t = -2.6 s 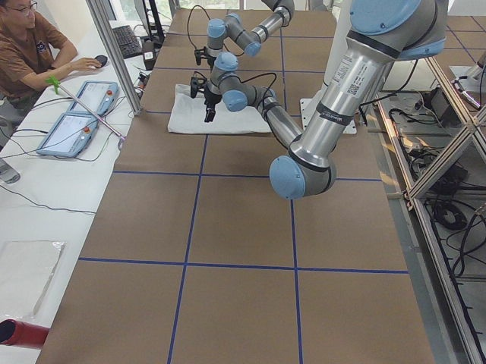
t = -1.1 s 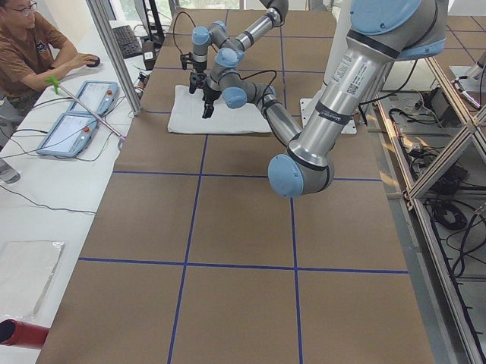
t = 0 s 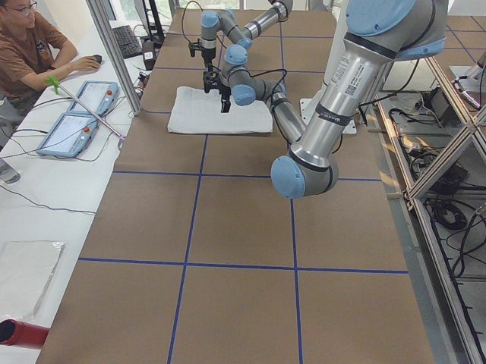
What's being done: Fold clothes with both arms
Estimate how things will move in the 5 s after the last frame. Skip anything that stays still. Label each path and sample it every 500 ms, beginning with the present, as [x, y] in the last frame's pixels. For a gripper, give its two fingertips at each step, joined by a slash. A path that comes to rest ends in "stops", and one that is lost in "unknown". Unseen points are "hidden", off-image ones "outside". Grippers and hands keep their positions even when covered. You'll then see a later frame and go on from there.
robot's left gripper: [222, 112]/[221, 95] [257, 119]/[252, 103] [276, 130]/[268, 115] [276, 136]/[269, 123] [273, 134]/[268, 125] [269, 132]/[266, 126] [269, 132]/[265, 125] [269, 130]/[266, 125] stops
robot's right gripper: [209, 81]/[207, 72] [226, 76]/[225, 68] [232, 73]/[231, 67] [233, 74]/[232, 67] [233, 75]/[232, 68] stops

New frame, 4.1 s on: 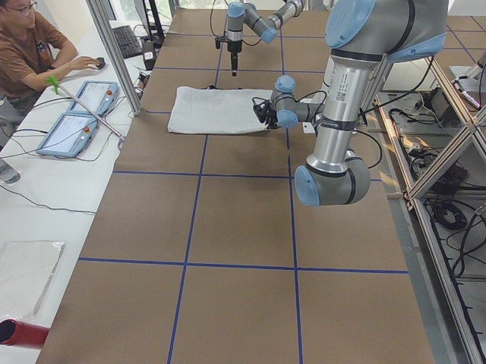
robot's right gripper: [235, 76]/[234, 70] [235, 77]/[234, 70] [236, 77]/[236, 71] [241, 84]/[245, 78] [252, 96]/[260, 89] [260, 100]/[268, 92] [265, 99]/[273, 91] [269, 101]/[277, 93] [265, 99]/[273, 91] stops

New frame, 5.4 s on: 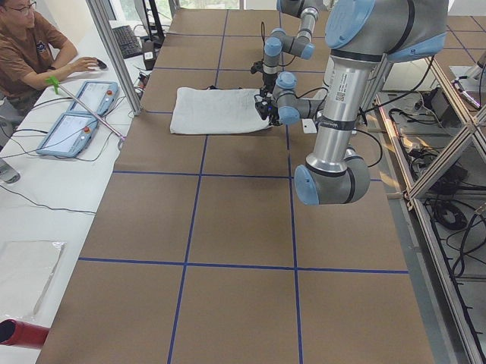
white garment: [222, 111] [223, 111] [225, 110] [226, 109] [243, 111] [253, 112] [259, 112] [265, 112] [260, 113] [253, 114] [252, 115]
black computer mouse: [99, 64] [95, 63] [91, 63] [88, 62] [87, 63] [88, 64] [91, 65] stops
robot's left gripper: [271, 125]/[270, 124] [270, 125]/[270, 124] [270, 125]/[270, 124] [273, 120]/[273, 119] [294, 102]/[294, 101] [310, 92]/[310, 91] [313, 90]/[313, 89] [303, 92]/[302, 91] [279, 93]/[279, 92] [263, 98]/[262, 97] [253, 105]/[253, 104]
robot's right gripper: [264, 101]/[272, 93] [266, 100]/[270, 96] [266, 96]/[267, 96] [268, 93]/[268, 92] [280, 86]/[280, 85] [294, 74]/[295, 73] [300, 68]/[301, 67] [287, 72]/[288, 71] [267, 75]/[268, 75] [249, 78]/[250, 78] [241, 85]/[242, 84]

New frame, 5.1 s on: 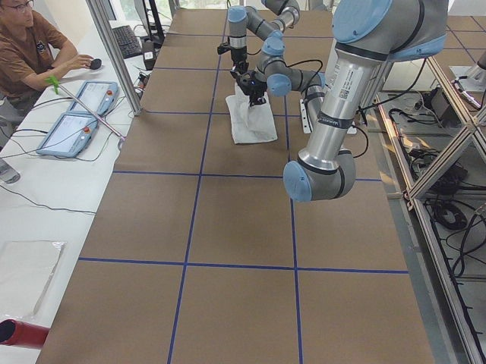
robot's left gripper: [251, 106]/[250, 105] [246, 108]/[245, 107] [232, 119]/[223, 106] [223, 122]/[214, 107] [223, 123]/[215, 107] [224, 124]/[216, 108] [225, 123]/[217, 108] [228, 124]/[220, 109] [217, 134]/[214, 118] [194, 159]/[198, 141] [181, 199]/[196, 182]
robot's right gripper: [240, 86]/[241, 86] [237, 90]/[238, 89] [226, 86]/[234, 81] [236, 84]/[244, 78] [252, 89]/[259, 82] [252, 90]/[258, 83] [252, 90]/[258, 83] [247, 87]/[253, 80] [228, 67]/[230, 59] [222, 38]/[222, 31] [231, 17]/[228, 11]

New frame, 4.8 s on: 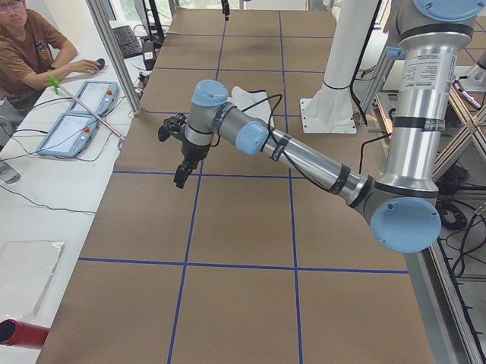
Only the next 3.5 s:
robot's left gripper: [181, 186]/[193, 169] [186, 217]/[202, 198] [204, 246]/[217, 224] [215, 254]/[225, 230] [220, 261]/[230, 235] [220, 263]/[230, 237] [222, 265]/[229, 239] [223, 260]/[225, 233]
robot's right gripper: [228, 22]/[225, 15] [236, 11]/[233, 5] [243, 7]/[242, 1] [245, 2]/outside stops

